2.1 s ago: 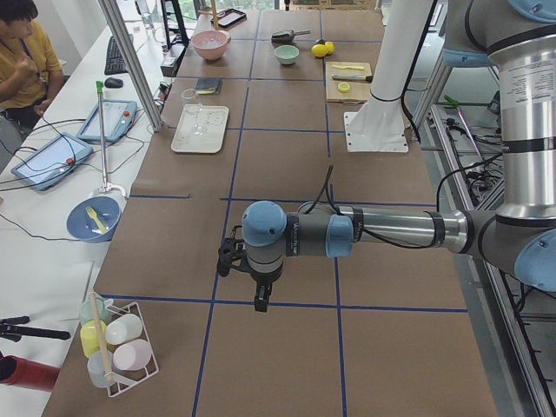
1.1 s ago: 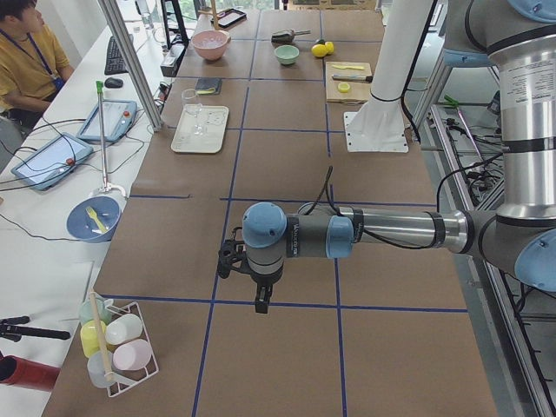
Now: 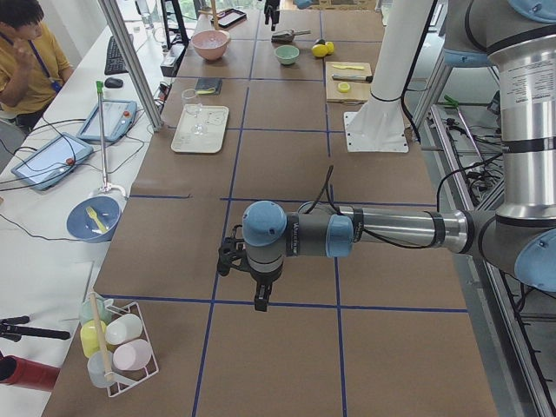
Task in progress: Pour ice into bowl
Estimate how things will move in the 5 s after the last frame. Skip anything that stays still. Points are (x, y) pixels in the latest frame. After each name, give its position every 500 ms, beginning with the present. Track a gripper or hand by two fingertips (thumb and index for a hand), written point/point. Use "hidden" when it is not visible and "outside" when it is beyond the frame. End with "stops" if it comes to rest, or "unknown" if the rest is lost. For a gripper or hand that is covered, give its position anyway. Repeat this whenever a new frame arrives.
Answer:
green bowl: (287, 55) (287, 55) (284, 59) (279, 67) (273, 74) (275, 106) (279, 141) (280, 150) (281, 156) stops
hand on the left: (19, 43)/(24, 39) (14, 39)/(14, 33) (16, 40)/(16, 33) (23, 43)/(26, 36) (29, 46)/(35, 39) (30, 47)/(36, 41) (30, 49)/(36, 42) (31, 49)/(36, 43) (31, 49)/(36, 43) (36, 61)/(43, 59) outside
robot's left gripper: (264, 304)/(270, 272) (264, 305)/(270, 273) (264, 305)/(270, 273) (264, 305)/(270, 273) (264, 305)/(271, 273) (264, 305)/(271, 273) (266, 306)/(272, 274) (268, 308)/(274, 276) (268, 308)/(274, 276) (262, 303)/(269, 272) (249, 295)/(259, 265)
robot's right gripper: (275, 28)/(269, 22) (280, 48)/(275, 41) (285, 53)/(281, 48) (281, 52)/(281, 52) (271, 68)/(271, 68) (273, 98)/(273, 98) (278, 131)/(278, 131) (280, 147)/(280, 146) (271, 139)/(271, 132) (257, 88)/(256, 79) (250, 39)/(245, 30)

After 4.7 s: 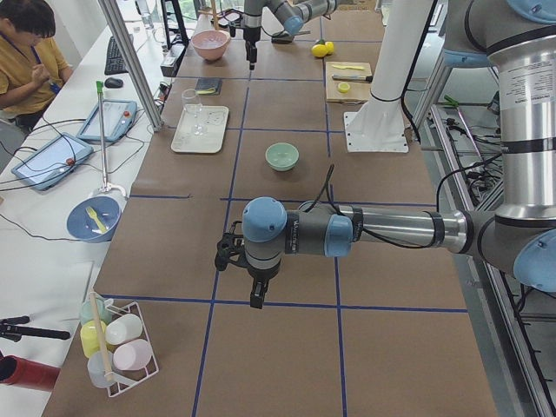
robot's left gripper: (259, 301)/(267, 270) (238, 287)/(251, 258) (197, 239)/(219, 217) (203, 222)/(223, 201) (243, 230)/(254, 207) (266, 241)/(270, 218) (269, 247)/(271, 226) (261, 249)/(264, 229) (258, 254)/(263, 235) (254, 255)/(258, 236) (250, 251)/(254, 233)
robot's right gripper: (253, 67)/(250, 58) (253, 24)/(247, 16) (269, 5)/outside (276, 5)/outside stops

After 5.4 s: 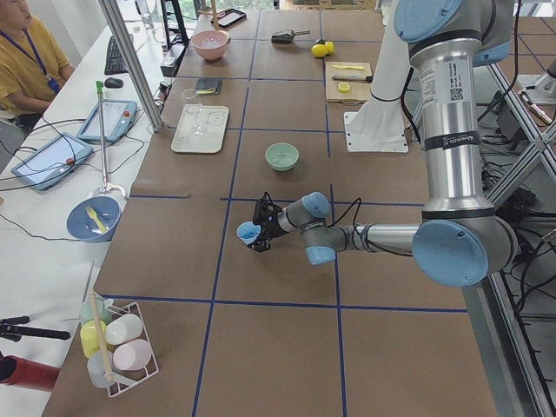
light blue cup: (249, 234) (242, 214) (236, 197) (232, 183) (234, 172) (245, 162) (255, 153) (262, 148) (266, 147) stops
hand on the left: outside outside (52, 77)/(57, 76) (31, 53)/(35, 47) (25, 45)/(29, 38) (41, 60)/(47, 58) (58, 75)/(66, 78) (60, 79)/(68, 81) stops
robot's left gripper: (249, 246)/(252, 230) (238, 229)/(244, 215) (229, 201)/(240, 192) (223, 187)/(234, 181) (223, 176)/(234, 174) (234, 166)/(244, 166) (247, 153)/(254, 159) (256, 144)/(261, 155) (258, 142)/(262, 156) stops
robot's right gripper: (278, 4)/outside (278, 3)/outside (281, 4)/outside (285, 5)/outside (286, 5)/outside stops

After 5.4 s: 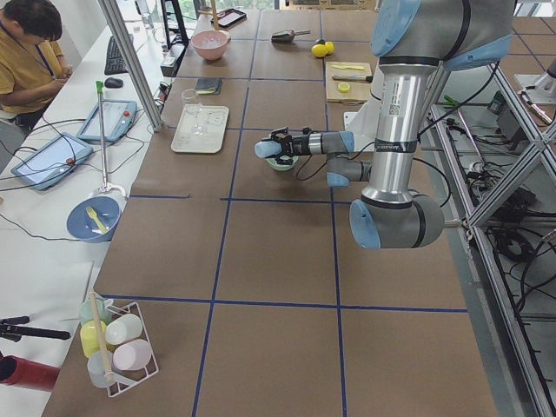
light blue cup: (269, 147) (270, 138) (271, 129) (272, 124) (274, 135) (276, 146) (274, 171) (270, 203) (267, 222) (265, 237) (263, 236)
robot's left gripper: (262, 141)/(265, 156) (262, 135)/(265, 150) (262, 132)/(267, 138) (264, 124)/(270, 114) (265, 123)/(270, 111) (268, 143)/(274, 131) (267, 178)/(273, 165) (264, 222)/(268, 207) (262, 247)/(265, 232) stops

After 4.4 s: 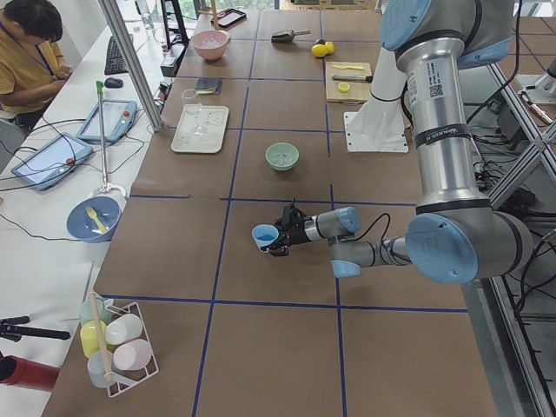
robot's left gripper: (261, 248)/(264, 233) (260, 247)/(263, 232) (261, 252)/(266, 231) (246, 249)/(253, 228) (229, 242)/(241, 221) (208, 258)/(227, 239) (218, 306)/(233, 278) (255, 319)/(260, 285) (259, 315)/(264, 281) (253, 310)/(259, 276) (249, 305)/(257, 272)
robot's right gripper: (295, 1)/outside (295, 1)/outside (295, 1)/outside (295, 1)/outside (294, 0)/outside outside outside (282, 1)/outside (280, 22)/(272, 17) (284, 57)/(278, 53) (282, 106)/(279, 98)

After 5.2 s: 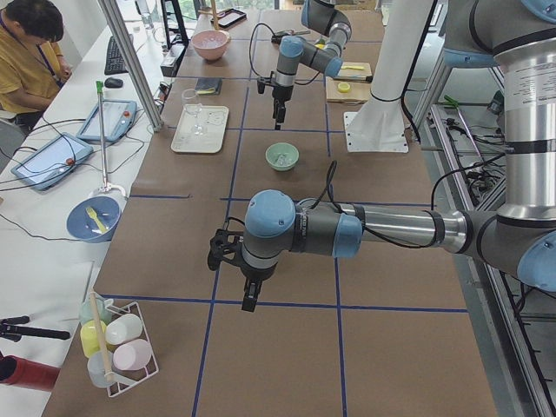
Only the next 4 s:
green bowl: (281, 156) (281, 156) (282, 156) (283, 156) (280, 140) (276, 116) (272, 85) (276, 68) (284, 58)
robot's right gripper: (278, 126)/(276, 116) (279, 145)/(279, 133) (282, 150)/(281, 140) (282, 147)/(282, 146) (280, 142)/(280, 141) (275, 114)/(275, 114) (269, 78)/(268, 78) (273, 53)/(273, 53) (282, 49)/(282, 49)

